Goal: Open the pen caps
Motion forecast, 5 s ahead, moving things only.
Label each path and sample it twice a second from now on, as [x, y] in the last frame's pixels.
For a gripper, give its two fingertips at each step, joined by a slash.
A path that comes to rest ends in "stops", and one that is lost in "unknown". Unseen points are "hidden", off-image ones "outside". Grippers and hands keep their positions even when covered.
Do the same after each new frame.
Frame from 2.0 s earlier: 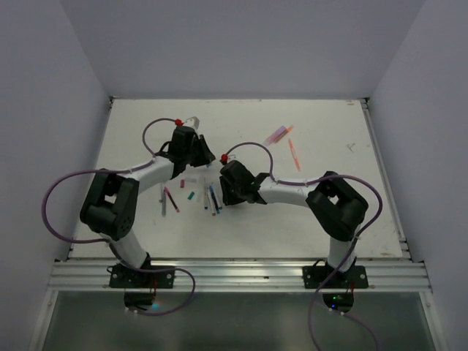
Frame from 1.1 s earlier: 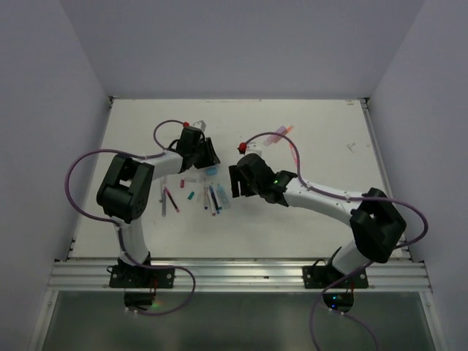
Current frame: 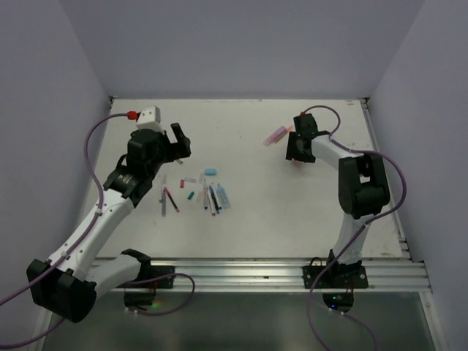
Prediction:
thin bright orange pen: [294, 154] [296, 162] [276, 168] [232, 170] [231, 170] [229, 170] [229, 169] [228, 168] [229, 163] [238, 192] [236, 191]
robot's left gripper: [162, 144]/[188, 140] [162, 168]/[187, 164] [184, 169]/[206, 164] [215, 148]/[234, 144] [225, 150]/[232, 148] [228, 147]/[229, 147] [228, 147]/[229, 146] [228, 142]/[230, 142] [227, 133]/[228, 133] [192, 62]/[193, 62] [217, 133]/[218, 132]
robot's right gripper: [291, 159]/[304, 160] [295, 162]/[295, 162] [279, 173]/[279, 173] [234, 182]/[234, 182] [231, 181]/[231, 181] [231, 179]/[231, 179] [224, 182]/[232, 178] [226, 179]/[227, 178] [225, 174]/[226, 173] [241, 210]/[242, 209] [239, 206]/[241, 206]

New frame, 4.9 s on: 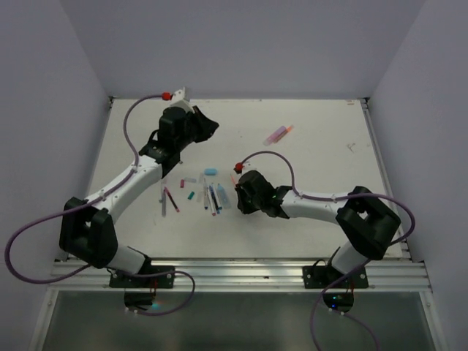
thin bright orange pen: [237, 190] [232, 198] [230, 201] stops
brownish orange highlighter: [284, 134] [284, 134] [284, 134] [284, 134] [284, 134] [284, 134] [284, 134] [289, 140] [273, 149] [247, 157] [239, 160]
translucent orange cap: [290, 128] [290, 128] [290, 128] [290, 128] hidden hidden hidden hidden [253, 142] [244, 147] [235, 149]
robot's left gripper: [215, 124]/[217, 124] [227, 161]/[228, 160] [225, 168]/[228, 167] [221, 169]/[228, 167] [196, 139]/[220, 135] [167, 152]/[193, 151] [164, 156]/[190, 155] [164, 158]/[190, 157] [183, 157]/[207, 155] [216, 139]/[237, 135] [233, 141]/[246, 138]
robot's right gripper: [239, 205]/[241, 205] [235, 208]/[246, 205] [250, 197]/[262, 195] [264, 190]/[278, 189] [279, 138]/[294, 141] [278, 137]/[289, 139] [278, 139]/[287, 141] [286, 141]/[287, 141] [289, 160]/[290, 160] [247, 171]/[248, 170] [240, 169]/[241, 168]

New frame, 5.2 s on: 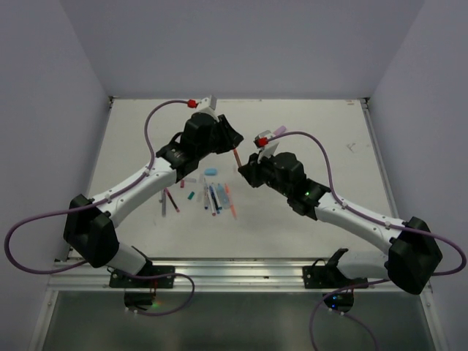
brownish orange highlighter: [238, 159] [238, 160] [239, 162] [241, 161] [244, 160] [247, 159] [250, 156] [251, 194] [249, 189] [244, 196] [238, 200]
robot's left gripper: [236, 139]/[242, 137] [240, 141]/[244, 140] [240, 144]/[242, 144] [243, 141]/[245, 141] [243, 139]/[245, 139] [248, 134]/[250, 134] [251, 130]/[253, 130] [220, 68]/[222, 68] [209, 87]/[211, 86] [210, 148]/[213, 148] [216, 169]/[218, 168]
robot's right gripper: [240, 168]/[241, 167] [240, 167]/[241, 166] [235, 172]/[244, 167] [235, 174]/[239, 172] [236, 173]/[238, 173] [240, 171]/[241, 170] [243, 168]/[244, 166] [250, 205]/[252, 204] [249, 205]/[251, 204] [246, 207]/[248, 206] [237, 205]/[244, 203]

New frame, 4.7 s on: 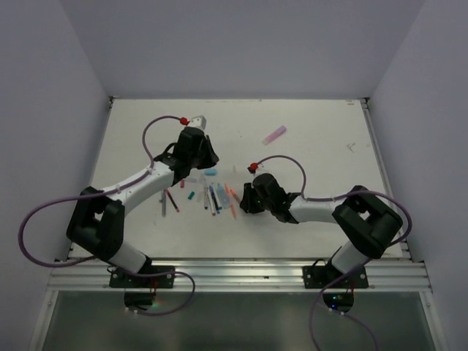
pink-purple highlighter: [274, 135] [274, 135] [274, 135] [274, 135] hidden hidden hidden hidden [241, 170] [239, 170] [236, 171]
purple cap: [282, 130] [282, 130] [282, 130] [282, 130] hidden hidden hidden hidden [237, 160] [235, 161] [233, 162]
robot's left gripper: [215, 159]/[217, 158] [216, 170]/[219, 170] [215, 170]/[217, 170] [212, 170]/[217, 170] [192, 150]/[217, 147] [169, 157]/[196, 156] [169, 161]/[196, 160] [180, 167]/[205, 165] [207, 164]/[228, 159] [227, 154]/[246, 150] [233, 155]/[243, 152]
robot's right gripper: [240, 205]/[244, 204] [240, 202]/[249, 201] [252, 196]/[263, 194] [259, 194]/[271, 192] [271, 149]/[288, 151] [265, 135]/[279, 139] [265, 139]/[276, 142] [276, 159]/[281, 161] [247, 183]/[252, 181] [236, 181]/[240, 178] [236, 180]/[240, 178]

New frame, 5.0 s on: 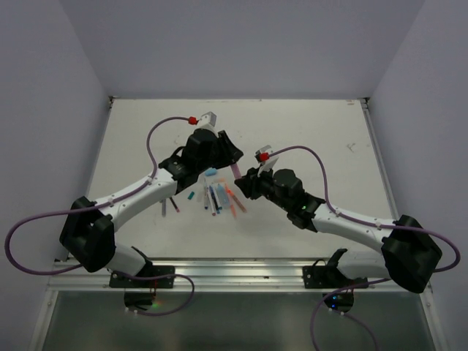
pink-purple highlighter: [236, 171] [236, 170] [237, 169] [237, 167] [240, 163] [243, 175] [249, 190] [254, 189] hidden [245, 197] [246, 198]
robot's left gripper: [234, 156]/[242, 153] [235, 156]/[240, 155] [237, 152]/[241, 151] [238, 151]/[242, 151] [239, 144]/[243, 144] [243, 136]/[248, 136] [209, 49]/[213, 48] [201, 131]/[206, 130] [192, 169]/[197, 169] stops
robot's right gripper: [236, 180]/[240, 178] [234, 182]/[240, 178] [228, 182]/[238, 176] [233, 178]/[238, 175] [234, 174]/[239, 171] [238, 170]/[243, 167] [251, 210]/[255, 207] [255, 201]/[260, 199] [247, 202]/[256, 199] [245, 197]/[260, 192] [256, 197]/[271, 192]

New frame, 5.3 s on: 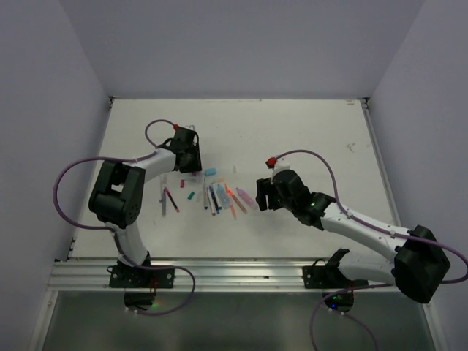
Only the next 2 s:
robot's left gripper: [193, 170]/[200, 169] [186, 162]/[202, 160] [147, 132]/[175, 127] [77, 148]/[110, 137] [52, 163]/[86, 146]
robot's right gripper: [257, 198]/[272, 193] [269, 194]/[286, 188] [310, 167]/[341, 165] [366, 173]/[401, 177] [379, 175]/[415, 180]

